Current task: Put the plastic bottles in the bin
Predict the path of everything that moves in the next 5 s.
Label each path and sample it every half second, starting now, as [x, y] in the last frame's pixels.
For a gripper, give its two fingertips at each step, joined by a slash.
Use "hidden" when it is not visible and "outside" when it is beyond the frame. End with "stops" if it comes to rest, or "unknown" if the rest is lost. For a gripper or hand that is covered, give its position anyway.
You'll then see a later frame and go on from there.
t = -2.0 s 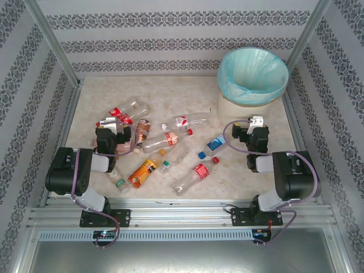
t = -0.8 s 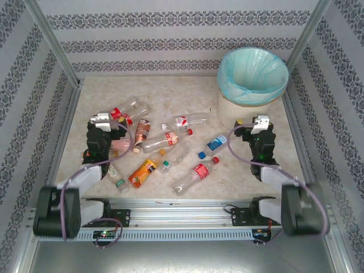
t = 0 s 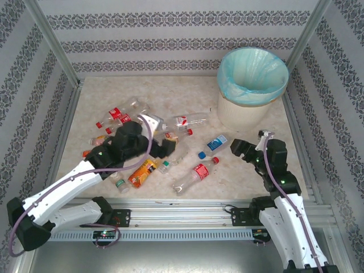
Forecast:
clear cola bottle with red label and cap: [195, 176] [195, 176] [196, 173] [196, 171] [197, 164] [198, 154] [199, 144] [199, 139] [200, 140] [203, 133] [226, 92]
robot's left gripper: [158, 130]/[174, 140] [175, 172]/[188, 186] [180, 176]/[193, 189] [179, 180]/[185, 188] [181, 158]/[186, 168] [192, 147]/[197, 156] [190, 143]/[195, 152] [190, 143]/[195, 151] [190, 145]/[195, 153] [185, 138]/[196, 158] [172, 129]/[188, 150]
robot's right gripper: [234, 141]/[247, 146] [227, 147]/[240, 153] [228, 147]/[241, 155] [229, 146]/[242, 154] [231, 126]/[243, 129] [233, 113]/[244, 107] [220, 123]/[227, 116] [214, 128]/[220, 121] [212, 126]/[218, 121] [215, 122]/[217, 120] [247, 76]/[252, 74]

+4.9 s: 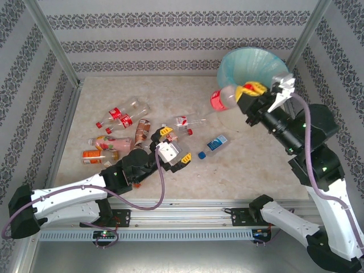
clear cola bottle with red label and cap: [219, 100] [255, 57] [256, 68] [256, 78] [258, 83] [259, 87] [260, 89] [256, 90] [254, 89] stops
robot's left gripper: [173, 131]/[189, 152] [172, 128]/[189, 149] [176, 130]/[192, 152] [176, 130]/[191, 152] [177, 130]/[191, 152] [179, 132]/[193, 154] [179, 132]/[193, 153] [178, 131]/[192, 152] [178, 130]/[192, 152] [183, 129]/[197, 150] [165, 137]/[182, 152]
robot's right gripper: [238, 88]/[242, 86] [270, 44]/[277, 43] [283, 50]/[290, 49] [265, 59]/[271, 59] [266, 61]/[271, 61] [266, 68]/[271, 68] [265, 71]/[269, 72] [260, 71]/[271, 73] [266, 48]/[282, 50] [238, 107]/[253, 107] [240, 130]/[253, 131]

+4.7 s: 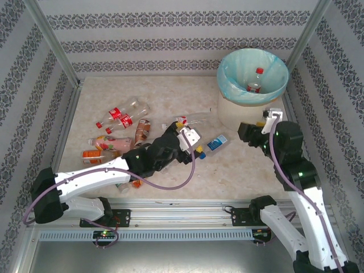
orange-label bottle with orange cap: [145, 170] [145, 170] [145, 170] [146, 170] [146, 170] [147, 169] [147, 163] [145, 154] [144, 146] [144, 141] [149, 134]
robot's left gripper: [183, 127]/[199, 145] [139, 139]/[159, 148] [138, 158]/[156, 165] [138, 169]/[155, 174] [138, 172]/[153, 176] [139, 175]/[150, 178] [143, 167]/[153, 170] [141, 159]/[151, 162] [140, 152]/[149, 155] [139, 147]/[149, 150] [146, 139]/[154, 142]
robot's right gripper: [242, 123]/[256, 123] [234, 129]/[247, 130] [236, 131]/[252, 131] [232, 131]/[249, 132] [233, 133]/[250, 134] [233, 135]/[249, 135] [234, 134]/[250, 134] [235, 131]/[250, 131] [235, 128]/[251, 129] [235, 125]/[250, 126] [234, 121]/[248, 121]

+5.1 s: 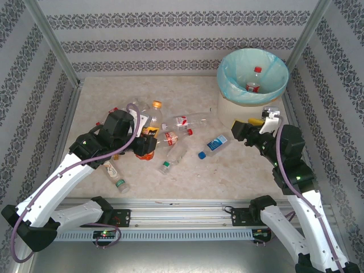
orange-label bottle with orange cap: [150, 133] [165, 136] [179, 139] [187, 145] [186, 147] [186, 148] [186, 148] [185, 148] [182, 146] [182, 146] [184, 147]
robot's left gripper: [148, 138]/[155, 141] [164, 130]/[170, 135] [178, 138]/[182, 146] [187, 146]/[190, 154] [187, 149]/[190, 158] [185, 150]/[188, 159] [185, 150]/[188, 159] [184, 150]/[188, 159] [181, 146]/[185, 155] [183, 147]/[187, 156] [184, 149]/[187, 158]
robot's right gripper: [234, 120]/[248, 120] [234, 119]/[247, 115] [230, 126]/[239, 117] [207, 136]/[210, 123] [195, 137]/[201, 124] [206, 132]/[215, 119] [194, 134]/[198, 125] [192, 134]/[195, 128] [190, 138]/[196, 122] [190, 136]/[195, 123] [189, 133]/[191, 127]

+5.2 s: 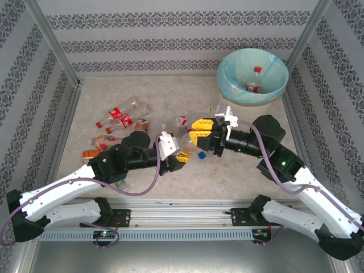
orange-label bottle with orange cap: [184, 147] [194, 138] [212, 106] [244, 69] [258, 60] [248, 72] [245, 84] [243, 86] hidden [241, 88] [241, 88]
robot's left gripper: [184, 148]/[187, 157] [171, 131]/[185, 153] [159, 121]/[178, 141] [168, 115]/[188, 133] [173, 120]/[192, 136] [174, 123]/[193, 139] [173, 125]/[192, 140] [174, 128]/[194, 142] [179, 133]/[197, 147] [193, 140]/[207, 152] [204, 143]/[216, 154]
robot's right gripper: [190, 133]/[192, 127] [199, 126]/[202, 121] [219, 93]/[225, 88] [258, 39]/[266, 37] [268, 34]/[275, 34] [250, 48]/[256, 48] [241, 65]/[251, 64] [244, 56]/[255, 56] [238, 66]/[253, 63] [243, 108]/[258, 106] [253, 119]/[268, 118]

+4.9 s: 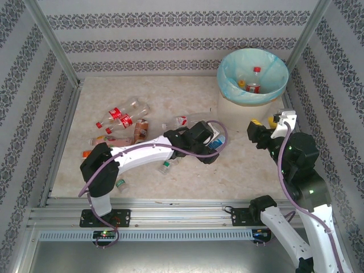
small water bottle with blue label and cap: [215, 146] [215, 146] [215, 146] [215, 146] [211, 144] [200, 136] [199, 132] [197, 127] [207, 112] [225, 88] [243, 65]
robot's left gripper: [201, 142]/[214, 154] [210, 143]/[222, 154] [210, 139]/[223, 148] [211, 141]/[221, 149] [208, 145]/[215, 152] [201, 127]/[207, 135] [193, 123]/[200, 132] [194, 122]/[200, 132] [194, 122]/[200, 132] [190, 116]/[203, 137] [180, 109]/[198, 130]
robot's right gripper: [252, 119]/[268, 118] [260, 121]/[277, 121] [258, 121]/[275, 121] [257, 121]/[274, 120] [258, 120]/[274, 119] [244, 121]/[261, 117] [225, 118]/[237, 113] [202, 122]/[214, 117] [190, 121]/[203, 116] [196, 117]/[202, 114] [242, 63]/[252, 61]

